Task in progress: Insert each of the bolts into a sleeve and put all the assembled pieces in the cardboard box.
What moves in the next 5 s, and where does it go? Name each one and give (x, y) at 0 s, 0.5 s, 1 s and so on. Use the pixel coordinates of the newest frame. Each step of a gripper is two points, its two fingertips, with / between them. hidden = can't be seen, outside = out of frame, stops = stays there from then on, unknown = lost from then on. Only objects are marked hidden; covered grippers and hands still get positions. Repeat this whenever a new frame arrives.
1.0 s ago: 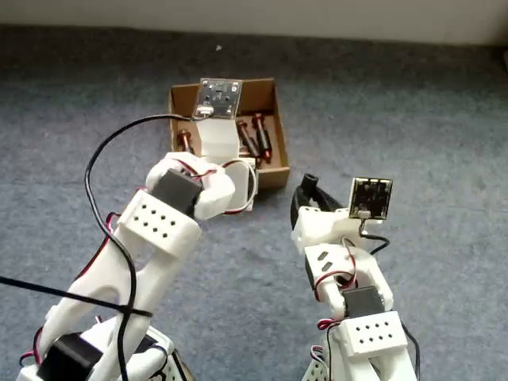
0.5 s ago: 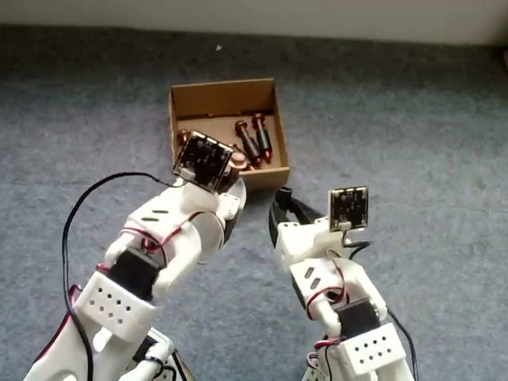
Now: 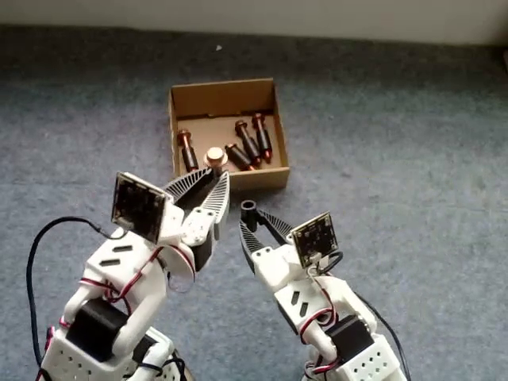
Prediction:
copper bolt: (217, 172) (206, 189) (208, 190) (212, 192) (209, 190) (211, 195) (216, 203) (219, 208) (240, 199) (274, 177) (289, 169)
black sleeve: (249, 215) (226, 216) (216, 219) (221, 216) (219, 218) (219, 218) (220, 217) (221, 214) (241, 199) (274, 178) (290, 169)
left gripper: (211, 168)/(227, 171) (196, 183)/(215, 183) (198, 183)/(217, 183) (200, 184)/(219, 185) (196, 182)/(215, 182) (198, 184)/(223, 187) (202, 187)/(238, 194) (199, 184)/(234, 192) (184, 178)/(208, 184) (167, 187)/(181, 190) (162, 205)/(173, 206)
right gripper: (240, 220)/(257, 210) (218, 225)/(235, 209) (210, 230)/(224, 207) (215, 225)/(228, 203) (211, 228)/(224, 206) (212, 228)/(226, 204) (214, 227)/(230, 201) (215, 225)/(230, 199) (234, 208)/(247, 189) (265, 183)/(283, 172) (279, 172)/(298, 165)

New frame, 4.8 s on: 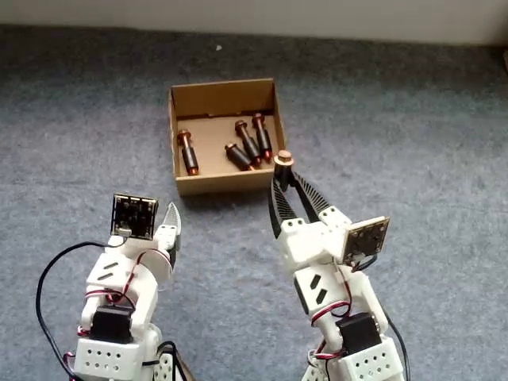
copper bolt: (283, 174) (299, 161) (279, 103) (268, 116) hidden (272, 142) stops
black sleeve: (283, 174) (300, 161) (280, 100) (268, 110) hidden (271, 134) stops
left gripper: (160, 201)/(172, 202) (164, 212)/(173, 213) (164, 213)/(173, 214) (164, 215)/(173, 216) (164, 215)/(173, 216) (164, 216)/(173, 217) (164, 216)/(173, 217) (164, 219)/(173, 220) (164, 234)/(172, 236) (161, 260)/(169, 261) (160, 266)/(168, 268)
right gripper: (273, 178)/(291, 170) (289, 164)/(308, 159) (271, 102)/(288, 99) (257, 112)/(276, 110) (260, 103)/(284, 100) (275, 137)/(281, 137) (288, 193)/(294, 192) (290, 232)/(297, 231) (294, 260)/(300, 258) (295, 271)/(302, 269) (295, 271)/(302, 269)

